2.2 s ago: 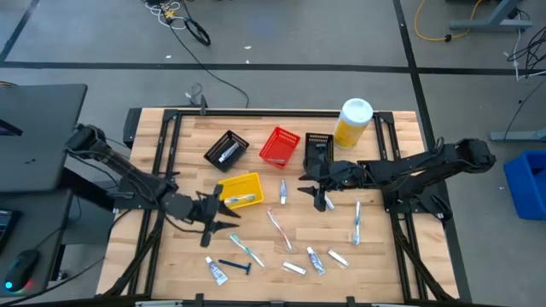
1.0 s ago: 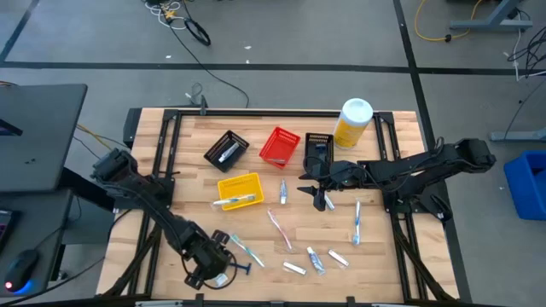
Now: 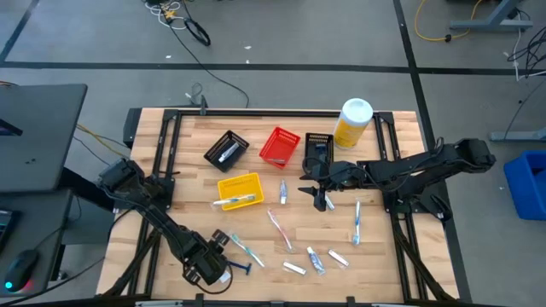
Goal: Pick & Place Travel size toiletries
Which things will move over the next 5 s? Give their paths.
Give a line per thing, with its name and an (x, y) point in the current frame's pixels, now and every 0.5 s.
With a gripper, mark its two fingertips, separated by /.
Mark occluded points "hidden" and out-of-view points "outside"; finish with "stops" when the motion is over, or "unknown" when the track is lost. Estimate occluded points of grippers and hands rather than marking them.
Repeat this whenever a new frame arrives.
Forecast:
white and blue toothpaste tube: (219, 270) (220, 269) (221, 269) (219, 265) (227, 208) (225, 152) (229, 145) (229, 150) (231, 153) stops
robot's left gripper: (217, 257)/(212, 265) (216, 258)/(212, 264) (215, 258)/(212, 264) (210, 253)/(208, 258) (215, 203)/(216, 209) (212, 155)/(216, 159) (221, 152)/(225, 154) (219, 156)/(223, 159) (222, 157)/(226, 160) (222, 156)/(228, 161) (231, 152)/(236, 157)

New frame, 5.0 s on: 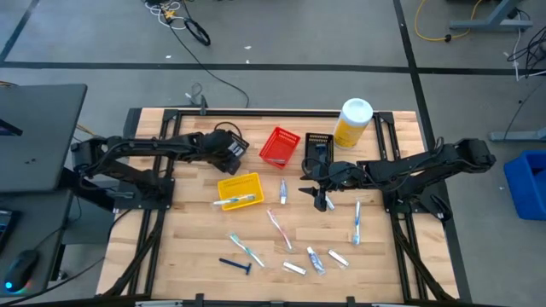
teal and white toothbrush: (247, 250) (247, 250) (247, 250) (247, 250) (248, 247) (250, 245) (251, 237) (244, 212) (234, 189) stops
robot's left gripper: (231, 152)/(236, 157) (247, 164)/(250, 171) (252, 190)/(253, 197) (252, 220)/(251, 229) (247, 247)/(245, 255) (245, 242)/(243, 250) (250, 239)/(250, 240) (243, 209)/(244, 211) (228, 187)/(229, 189) (233, 190)/(234, 193) (238, 187)/(239, 193)
robot's right gripper: (299, 189)/(301, 179) (299, 190)/(301, 180) (299, 190)/(301, 180) (299, 198)/(301, 189) (298, 203)/(299, 194) stops

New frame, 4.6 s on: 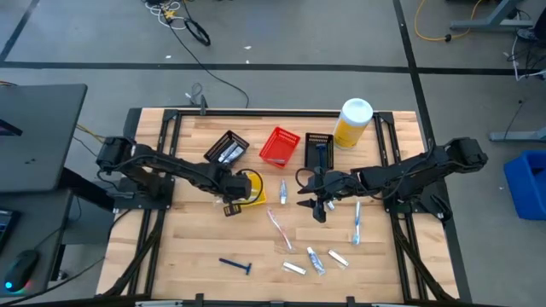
small white wrapped packet: (328, 201) (328, 201) (328, 201) hidden hidden (328, 200) (324, 200) (321, 200) (299, 174) (276, 147) (279, 148)
robot's left gripper: (234, 189)/(235, 194) (239, 185)/(240, 191) (243, 196)/(244, 202) (250, 207)/(250, 213) (252, 207)/(251, 213) (252, 207)/(251, 212) (253, 206)/(253, 212) (242, 182)/(243, 188) (229, 164)/(231, 171) stops
robot's right gripper: (297, 203)/(298, 193) (298, 204)/(299, 193) (299, 207)/(300, 195) (302, 214)/(302, 202) (323, 205)/(328, 197) (324, 206)/(329, 198) (327, 204)/(330, 198) (320, 204)/(321, 201) (286, 179)/(287, 176) (275, 150)/(277, 147) (279, 149)/(282, 146)

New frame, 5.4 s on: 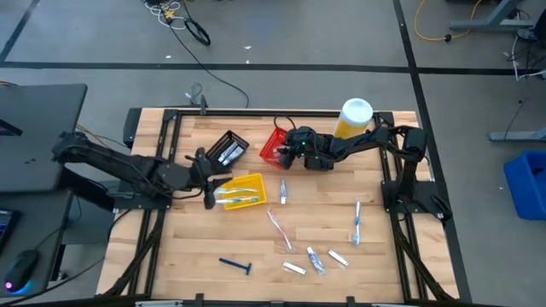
dark blue razor: (236, 265) (236, 265) (236, 265) (236, 265) (237, 264) (237, 263) (255, 235) (273, 208) (284, 190) (285, 186) (285, 185)
robot's left gripper: (232, 172)/(233, 178) (239, 210)/(239, 216) (239, 251)/(237, 257) (236, 260)/(234, 266) (235, 261)/(233, 266) (234, 259)/(233, 262) (253, 237)/(252, 240) (273, 201)/(273, 204) (283, 185)/(283, 188) stops
robot's right gripper: (277, 150)/(281, 144) (274, 164)/(278, 155) (274, 175)/(277, 166) (273, 177)/(276, 168) (273, 177)/(276, 168) (273, 177)/(276, 168) (275, 199)/(276, 188) (301, 192)/(301, 181) (290, 190)/(290, 178) (287, 188)/(287, 177) (287, 186)/(287, 180)

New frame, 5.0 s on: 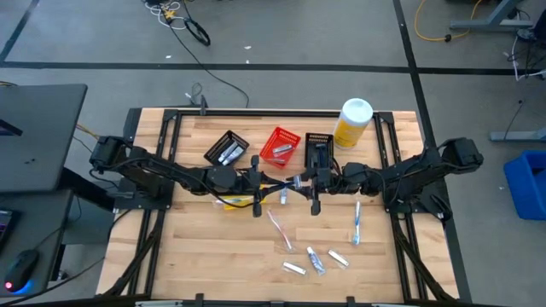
dark blue razor: (285, 185) (285, 184) (291, 176) (309, 158) (316, 155) stops
robot's left gripper: (284, 183)/(284, 186) (284, 182)/(284, 186) (280, 171)/(282, 179) (278, 172)/(281, 181) (278, 172)/(281, 181) (278, 173)/(280, 181) (278, 173)/(280, 182) (278, 192)/(278, 201) (284, 213)/(280, 225) (282, 221)/(275, 232) (274, 227)/(272, 230)
robot's right gripper: (287, 186)/(287, 180) (287, 184)/(287, 181) (291, 174)/(292, 172) (320, 146)/(322, 145) (319, 145)/(321, 143) (311, 155)/(318, 149) (312, 156)/(321, 148) (307, 174)/(312, 164) (305, 195)/(309, 183) stops

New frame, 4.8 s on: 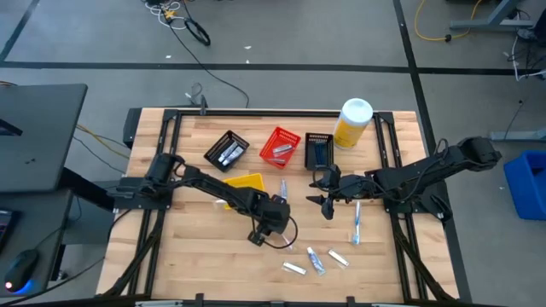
pink and white toothbrush: (280, 230) (278, 234) (264, 217) (250, 201) (235, 185) stops
robot's left gripper: (276, 225)/(272, 231) (271, 233)/(270, 235) (252, 214)/(251, 216) (234, 188)/(234, 190) (232, 184)/(232, 187) (237, 182)/(238, 189) (259, 181)/(261, 188) (278, 183)/(283, 189) (280, 182)/(286, 187) (280, 180)/(286, 184) (280, 180)/(284, 182)

